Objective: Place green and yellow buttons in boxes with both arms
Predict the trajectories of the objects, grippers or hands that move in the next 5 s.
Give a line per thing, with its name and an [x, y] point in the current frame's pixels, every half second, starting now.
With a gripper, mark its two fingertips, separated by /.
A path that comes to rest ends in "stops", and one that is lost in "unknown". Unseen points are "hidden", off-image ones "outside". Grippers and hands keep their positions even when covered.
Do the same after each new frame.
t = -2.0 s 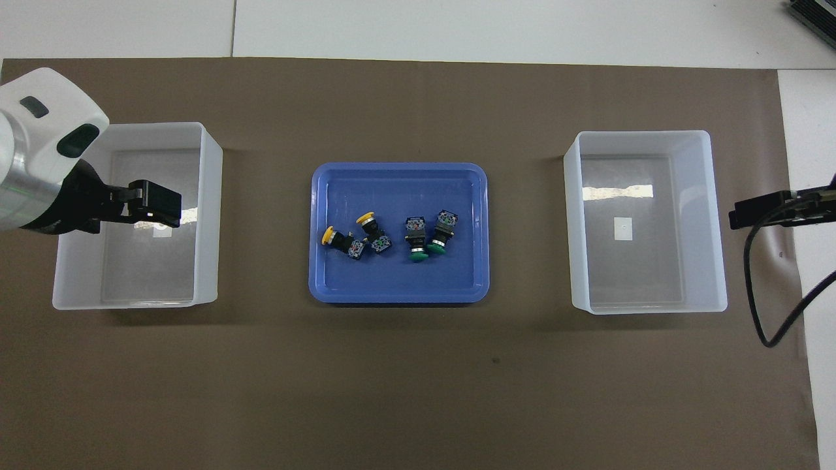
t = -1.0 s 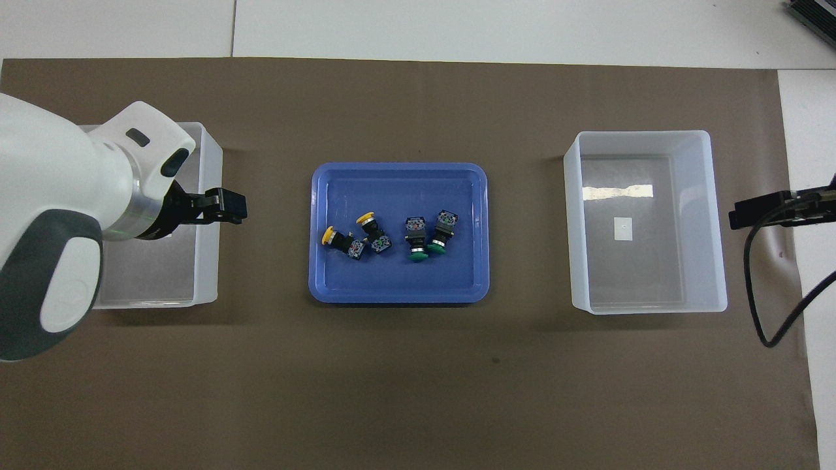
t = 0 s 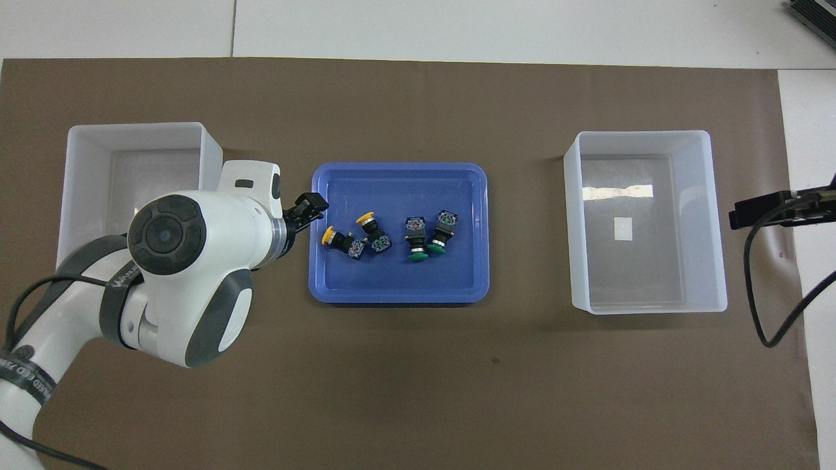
yellow button: [342, 242] [342, 242] [342, 242] [338, 231] [331, 216] [262, 178] [176, 176] [152, 199] [163, 215] [170, 219] [172, 218]
robot's left gripper: [318, 214]/[288, 253] [351, 230]/[329, 270] [356, 227]/[339, 267] [354, 234]/[346, 255] [334, 197]/[327, 217] [246, 167]/[231, 186] [161, 178]/[138, 187] [166, 211]/[144, 213] [181, 228]/[160, 227] stops
robot's right gripper: [811, 215]/[736, 220] [811, 215]/[736, 220] [811, 215]/[736, 220] [811, 215]/[736, 220] [811, 215]/[736, 220] [811, 215]/[736, 220] [811, 215]/[736, 220] [811, 215]/[736, 220] [811, 215]/[736, 220] [811, 215]/[736, 220] [766, 213]/[694, 209]

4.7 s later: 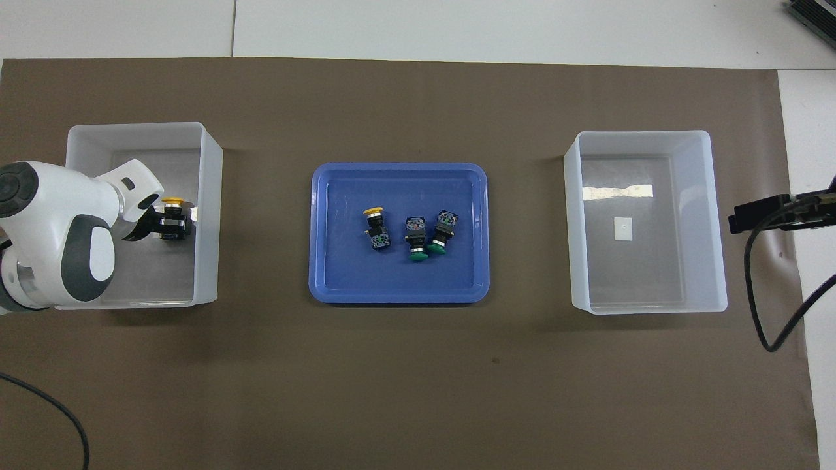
green button: [441, 232] [441, 232] [441, 232] [441, 232] [441, 232] [441, 231] [446, 225] [559, 175] [648, 176] hidden hidden
robot's left gripper: [184, 227]/[162, 226] [186, 227]/[155, 226] [167, 206]/[127, 205] [237, 199]/[193, 205] [277, 201]/[234, 210] [287, 203]/[246, 213] [324, 198]/[285, 211] [362, 199]/[328, 214] [383, 215]/[350, 228] [387, 230]/[365, 238] [380, 226]/[363, 233]
robot's right gripper: [811, 219]/[736, 224] [684, 207]/[619, 196] [534, 196]/[486, 178] [470, 221]/[429, 199] [466, 229]/[427, 206] [454, 231]/[435, 220] [507, 188]/[487, 178] [640, 162]/[616, 161] [665, 186]/[644, 188] [646, 196]/[626, 203] [655, 174]/[607, 188]

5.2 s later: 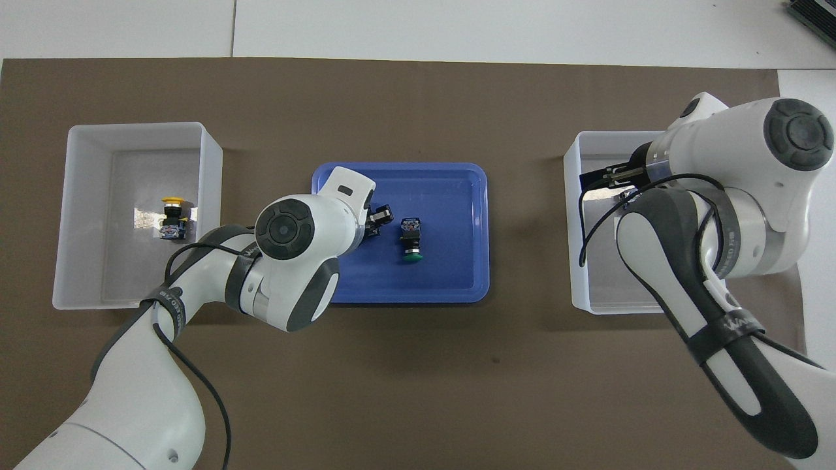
yellow button: [371, 218] [327, 183] [253, 173] [178, 173] [128, 191] [131, 205] [135, 208] stops
green button: [411, 239] [411, 239] [411, 239] hidden [464, 196] [565, 185] [612, 190] [614, 242] stops
robot's left gripper: [374, 219]/[356, 226] [310, 176]/[290, 186] [232, 174]/[210, 181] [154, 179]/[132, 183] [134, 200]/[113, 202] [139, 211]/[118, 214] [147, 215]/[127, 218] [145, 218]/[126, 221] [148, 219]/[125, 223] [157, 217]/[114, 224] [142, 209]/[95, 216]
robot's right gripper: [630, 174]/[581, 182] [516, 193]/[467, 193] [435, 223]/[388, 223] [433, 231]/[399, 234] [447, 208]/[426, 209] [583, 173]/[560, 179] [642, 204]/[621, 212] [633, 227]/[604, 239] [658, 193]/[607, 201] [729, 181]/[664, 180] [779, 198]/[707, 195]

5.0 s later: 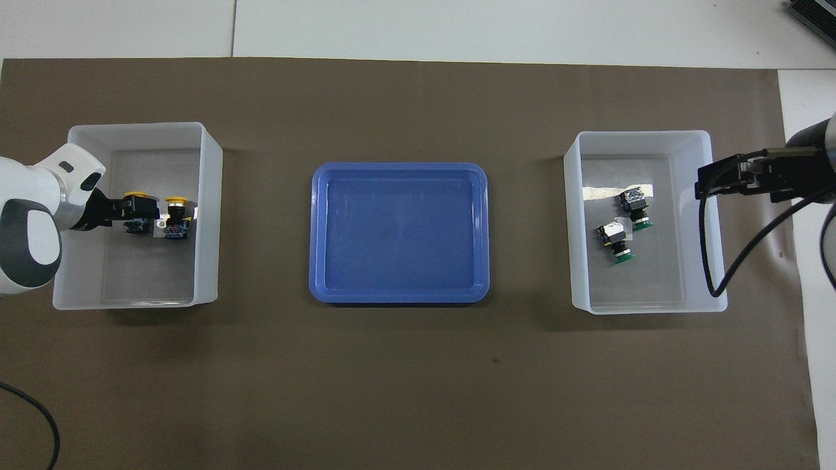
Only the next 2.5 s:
robot's left gripper: [141, 209]/[95, 216] [116, 201]/[61, 207] [138, 195]/[75, 197] [122, 218]/[51, 217] [106, 229]/[30, 229] [101, 228]/[24, 227]
robot's right gripper: [779, 198]/[707, 195] [783, 201]/[710, 201] [784, 200]/[710, 202] [796, 201]/[720, 203] [797, 207]/[721, 209] [804, 210]/[729, 211]

